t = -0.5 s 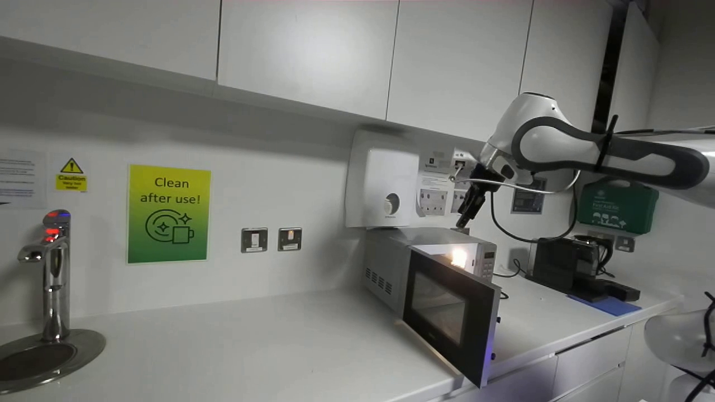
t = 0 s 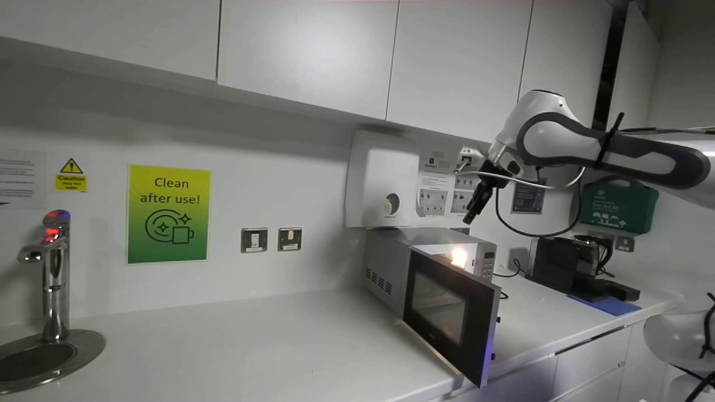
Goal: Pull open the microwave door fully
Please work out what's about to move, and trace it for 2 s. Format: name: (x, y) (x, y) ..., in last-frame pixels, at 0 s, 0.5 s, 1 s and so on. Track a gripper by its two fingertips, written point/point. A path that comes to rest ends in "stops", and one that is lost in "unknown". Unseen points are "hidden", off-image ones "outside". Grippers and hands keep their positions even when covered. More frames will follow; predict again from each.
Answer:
gripper: (466, 223)/(469, 210) (480, 224)/(484, 212) (487, 225)/(493, 214) stops

